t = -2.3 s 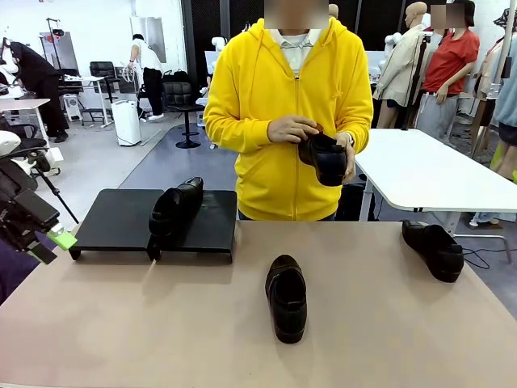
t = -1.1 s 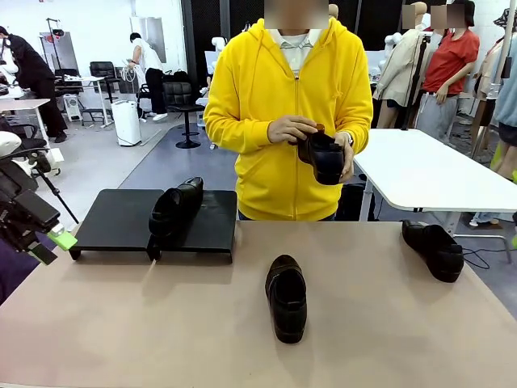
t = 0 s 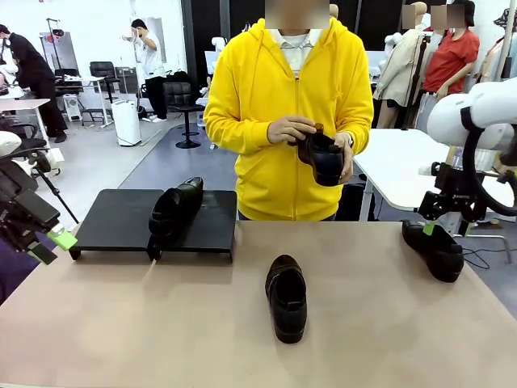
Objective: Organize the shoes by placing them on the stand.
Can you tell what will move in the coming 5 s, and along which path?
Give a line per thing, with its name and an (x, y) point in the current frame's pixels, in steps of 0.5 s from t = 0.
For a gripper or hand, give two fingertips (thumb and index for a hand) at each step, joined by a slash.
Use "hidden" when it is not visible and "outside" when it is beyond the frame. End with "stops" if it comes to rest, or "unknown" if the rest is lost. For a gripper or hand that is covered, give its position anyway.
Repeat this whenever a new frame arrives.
black leather shoe: (433, 251) (433, 251) (433, 251) (433, 251) (433, 251) (433, 251) (434, 251) (450, 242) (488, 240) (494, 252) (488, 242)
black leather shoe: (322, 158) (321, 157) (320, 156) (317, 157) (310, 156) (306, 156) (304, 155) (307, 151) (314, 155) (327, 196) (337, 254)
brown shoe brush: (305, 132) (305, 131) (304, 130) (299, 130) (278, 124) (272, 123) (272, 124) (275, 123) (281, 123) (283, 126) (282, 130)
hand on the left: (315, 123)/(316, 131) (314, 122)/(315, 130) (313, 121)/(315, 129) (309, 122)/(311, 130) (280, 117)/(287, 123) (272, 117)/(281, 124) (272, 118)/(280, 125) (275, 117)/(284, 124) (281, 115)/(290, 124) (283, 118)/(291, 128) (282, 123)/(289, 133)
hand on the right: (334, 146)/(341, 179) (334, 146)/(341, 178) (333, 145)/(340, 177) (330, 145)/(338, 177) (322, 143)/(330, 176) (317, 143)/(324, 176) (315, 142)/(322, 174) (319, 138)/(326, 171) (327, 143)/(332, 177) (342, 188)/(350, 221) (353, 251)/(363, 284)
robot's right gripper: (461, 235)/(428, 233) (451, 239)/(418, 235) (440, 245)/(408, 239) (441, 248)/(410, 243) (440, 248)/(409, 243) (437, 252)/(415, 249) (431, 252)/(425, 251) (440, 240)/(439, 240) (491, 234)/(489, 234) (498, 246)/(496, 245) (449, 232)/(447, 232)

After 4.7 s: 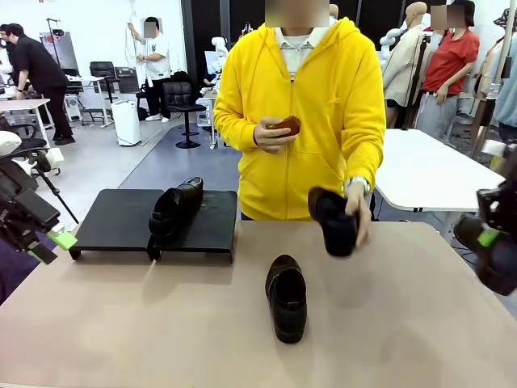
black leather shoe: (490, 252) (486, 234) hidden (509, 230) (349, 225) (281, 254) (240, 283) (236, 305) (232, 311) stops
black leather shoe: (334, 221) (338, 276) (342, 295) stops
brown shoe brush: (283, 128) (282, 132) (279, 133) (277, 142) (266, 197) hidden hidden hidden hidden hidden hidden
hand on the left: (283, 120)/(290, 130) (281, 124)/(288, 135) (279, 126)/(285, 137) (276, 135)/(283, 145) (267, 194)/(272, 204) outside outside outside outside outside outside
hand on the right: (349, 213)/(359, 247) (356, 276)/(365, 310) (357, 294)/(368, 325) (371, 257)/(381, 283) (311, 203)/(313, 214) outside outside outside outside outside (331, 222)/(336, 231)
robot's right gripper: (485, 243)/(484, 243) (486, 231)/(484, 231) outside (493, 218)/(491, 217) (327, 216)/(325, 215) (240, 239)/(238, 239) (227, 279)/(225, 279) (225, 304)/(224, 304) (232, 305)/(215, 300) (244, 281)/(210, 267) (407, 224)/(372, 204)

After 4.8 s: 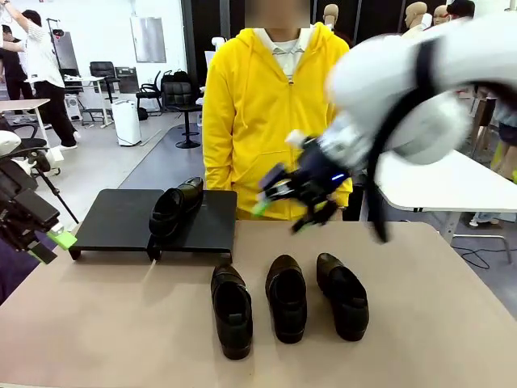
robot's left gripper: (70, 246)/(54, 259) (70, 246)/(54, 259) (70, 246)/(54, 259) (70, 246)/(54, 259) (70, 246)/(54, 259) (184, 231)/(152, 246) (188, 231)/(155, 246) (217, 231)/(181, 247) (186, 263)/(146, 272) (191, 287)/(149, 295) (224, 290)/(185, 299)
robot's right gripper: (313, 228)/(279, 208) outside/(485, 216) outside/(508, 228) stops

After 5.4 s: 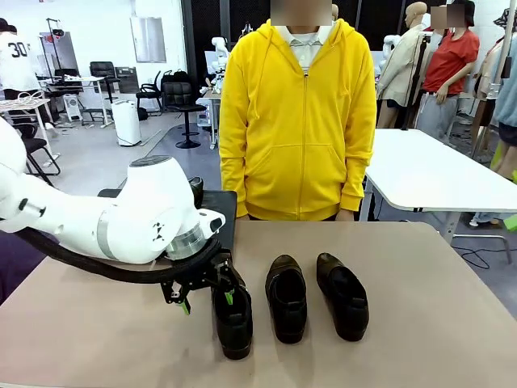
black leather shoe: (232, 311) (232, 311) (228, 309) (225, 306) (214, 267) (208, 228) (213, 217) (215, 198) (214, 196) (214, 203) (213, 208)
robot's left gripper: (230, 302)/(192, 310) (226, 306)/(200, 311) (217, 310)/(210, 311) (214, 311)/(212, 312) (194, 233)/(193, 233) (192, 233)/(191, 233) (192, 227)/(190, 228) (197, 192)/(196, 192) (203, 198)/(202, 199) (201, 206)/(200, 206) (205, 208)/(198, 209)

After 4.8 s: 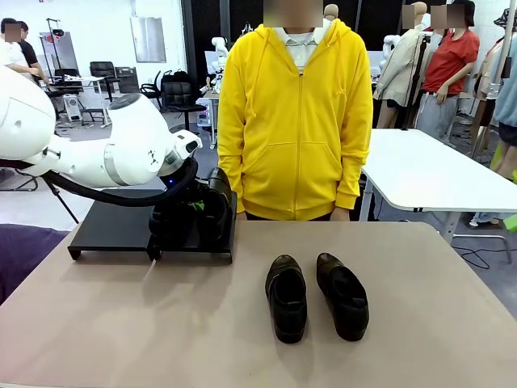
robot's left gripper: (202, 208)/(200, 208) (210, 205)/(194, 207) (220, 189)/(190, 193) (187, 179)/(158, 195) (76, 163)/(63, 199) (108, 154)/(91, 187) (104, 155)/(87, 188) stops
robot's right gripper: outside/(508, 226) outside/(508, 226) outside/(508, 226) outside/(508, 226) outside/(508, 226) outside/(508, 226) outside/(508, 226) outside/(507, 227) (401, 252)/(358, 240) (349, 275)/(307, 270) (338, 285)/(297, 280)

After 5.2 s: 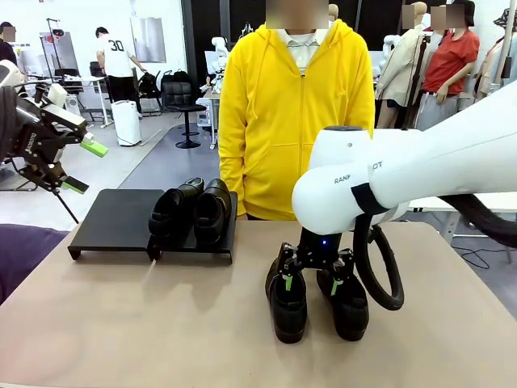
black leather shoe: (287, 298) (287, 298) (287, 298) (286, 298) (282, 297) (258, 305) (217, 326) (215, 323) stops
robot's right gripper: (330, 292)/(289, 287) (325, 303)/(285, 296) (317, 306)/(293, 302) (306, 308)/(302, 307) (303, 300)/(301, 300) (276, 325)/(274, 325) (233, 340)/(231, 339) (233, 332)/(226, 330) (244, 326)/(218, 319) (285, 283)/(245, 267) (470, 307)/(438, 278)

